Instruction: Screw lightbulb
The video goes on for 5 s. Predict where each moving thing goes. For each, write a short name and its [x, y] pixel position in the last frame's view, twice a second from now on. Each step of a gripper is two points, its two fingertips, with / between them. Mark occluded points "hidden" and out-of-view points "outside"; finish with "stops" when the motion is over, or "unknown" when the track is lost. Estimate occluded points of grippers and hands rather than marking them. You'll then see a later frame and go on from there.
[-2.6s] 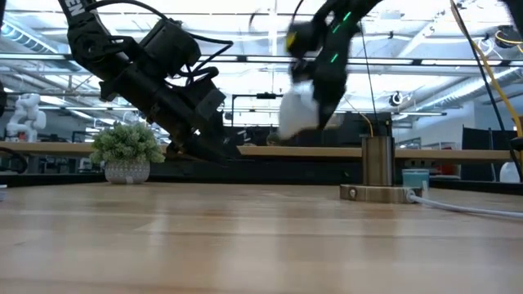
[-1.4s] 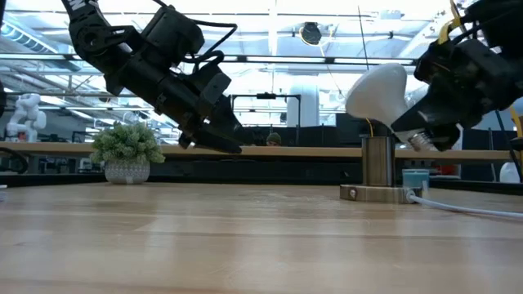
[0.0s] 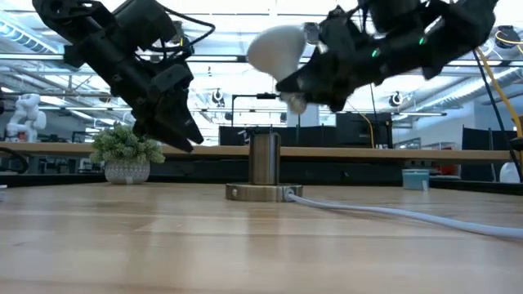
white lightbulb: [280, 64] [263, 70] [258, 90] [258, 98] [267, 95] [272, 93] [279, 93] stops
metal lamp socket with white cord: [264, 171] [265, 171] [269, 171] [275, 171] [275, 171] [275, 171] [282, 171] stops
robot's left gripper: [194, 151]/[203, 142] [208, 150]/[216, 140] [224, 148]/[232, 136] [241, 129]/[247, 116] [243, 123]/[249, 112] [246, 119]/[252, 107] [251, 112]/[257, 99] [251, 112]/[258, 99] [252, 111]/[258, 98] [251, 112]/[258, 98] [250, 129]/[257, 117]
robot's right gripper: [278, 90]/[280, 97] [254, 103]/[255, 111] [253, 123]/[254, 130] [254, 126]/[255, 133] [254, 129]/[255, 131] [255, 131]/[255, 133] [269, 131]/[269, 135] [274, 132]/[274, 137] [273, 128]/[272, 135] [277, 123]/[277, 132] [303, 123]/[300, 133]

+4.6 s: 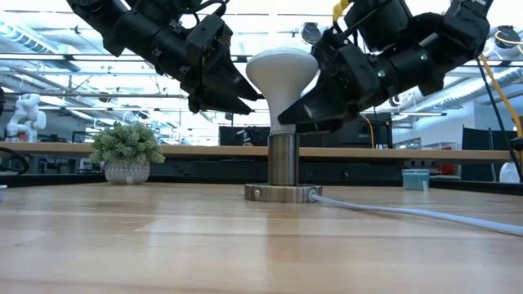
robot's left gripper: [251, 112]/[258, 98] [248, 132]/[255, 122] [240, 139]/[241, 137] [255, 121]/[255, 121] [250, 130]/[250, 130] [255, 122]/[255, 122] [277, 127]/[277, 127] [283, 118]/[283, 118] [281, 127]/[281, 127] stops
robot's right gripper: [282, 120]/[281, 129] [313, 124]/[310, 134] [340, 146]/[340, 147] [335, 123]/[335, 123] [327, 136]/[327, 136] [320, 133]/[320, 133] [292, 129]/[292, 129] [278, 140]/[278, 140] [278, 136]/[278, 136] [292, 124]/[292, 124] [295, 127]/[295, 127]

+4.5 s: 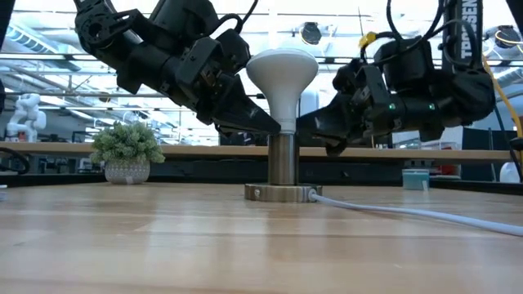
robot's left gripper: [279, 130]/[279, 130] [279, 130]/[279, 130] [269, 122]/[269, 122] [270, 125]/[270, 125] [263, 135]/[263, 135] [270, 121]/[270, 121] [266, 134]/[266, 134] [256, 139]/[256, 139] [267, 127]/[267, 127] [262, 135]/[262, 135] [266, 133]/[266, 133]
robot's right gripper: [292, 124]/[292, 124] [295, 127]/[295, 127] [297, 126]/[297, 126] [299, 125]/[299, 125] [312, 143]/[312, 143] [298, 127]/[298, 127] [300, 119]/[300, 119] [301, 129]/[301, 129] [296, 120]/[296, 120] [302, 136]/[302, 136] [314, 114]/[314, 114]

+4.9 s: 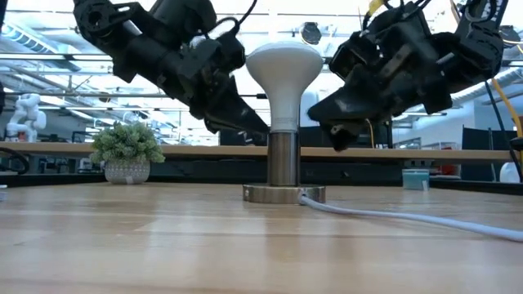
white lightbulb: [284, 90] [285, 90] [285, 90] [285, 90] [288, 94] [293, 100] stops
robot's left gripper: [267, 129]/[267, 129] [261, 136]/[261, 136] [228, 130]/[228, 130] [210, 115]/[210, 115] [202, 119]/[202, 119] [199, 120]/[199, 120] [199, 120]/[199, 120] [213, 114]/[213, 114] [259, 133]/[259, 133] [282, 132]/[282, 132] [274, 138]/[274, 138]
robot's right gripper: [310, 114]/[310, 114] [338, 165]/[338, 165] [413, 145]/[413, 145] [370, 103]/[370, 103] [296, 179]/[296, 179] [295, 161]/[295, 161] [410, 106]/[410, 106] [401, 132]/[401, 132] [342, 129]/[342, 129] [326, 153]/[326, 153] [315, 127]/[315, 127]

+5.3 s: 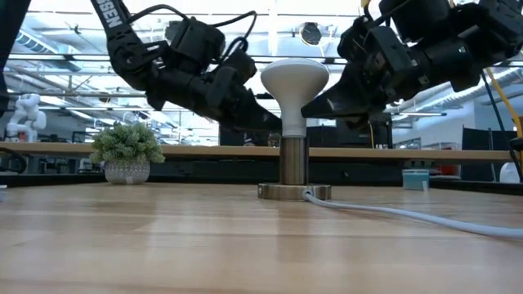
white lightbulb: [295, 100] [294, 99] [293, 98] [294, 99] [299, 99] [303, 98] stops
metal lamp socket with white cord: [294, 171] [294, 171] [293, 171] [294, 171] [299, 171] [303, 171] [308, 171] stops
robot's left gripper: [287, 128]/[287, 128] [294, 125]/[294, 125] [284, 142]/[284, 142] [290, 135]/[290, 135] [287, 141]/[287, 141] [289, 136]/[289, 136] [292, 132]/[292, 132] [288, 139]/[288, 139] [289, 138]/[289, 138] [288, 141]/[288, 139] [286, 146]/[290, 139]
robot's right gripper: [304, 112]/[304, 112] [304, 116]/[304, 116] [313, 138]/[313, 138] [305, 117]/[305, 117] [315, 138]/[315, 138] [315, 127]/[315, 127] [313, 129]/[313, 129] [330, 147]/[330, 147] [328, 135]/[328, 135] [345, 131]/[345, 131] [346, 128]/[346, 128]

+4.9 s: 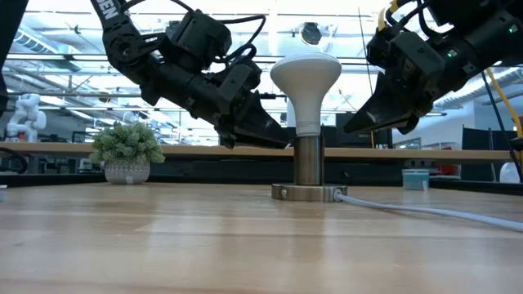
white lightbulb: [306, 96] [306, 96] [306, 96] [309, 96] [312, 90] [312, 80] [316, 80] [312, 131] [303, 151] [298, 159] [298, 162]
robot's left gripper: [287, 146]/[290, 139] [275, 163]/[279, 158] [286, 146]/[286, 135] [298, 121]/[297, 111] [303, 112]/[301, 101] [307, 101]/[305, 89] [313, 94]/[314, 85] [296, 128]/[300, 123] [287, 154]/[292, 151] [283, 166]/[288, 164] [249, 124]/[251, 116]
robot's right gripper: [347, 130]/[347, 130] [339, 119]/[339, 119] [326, 119]/[326, 119] [318, 112]/[318, 112] [319, 118]/[319, 118] [324, 104]/[324, 104] [329, 98]/[329, 98] [332, 139]/[332, 139] [320, 152]/[320, 152] [325, 153]/[325, 153] [381, 118]/[381, 118]

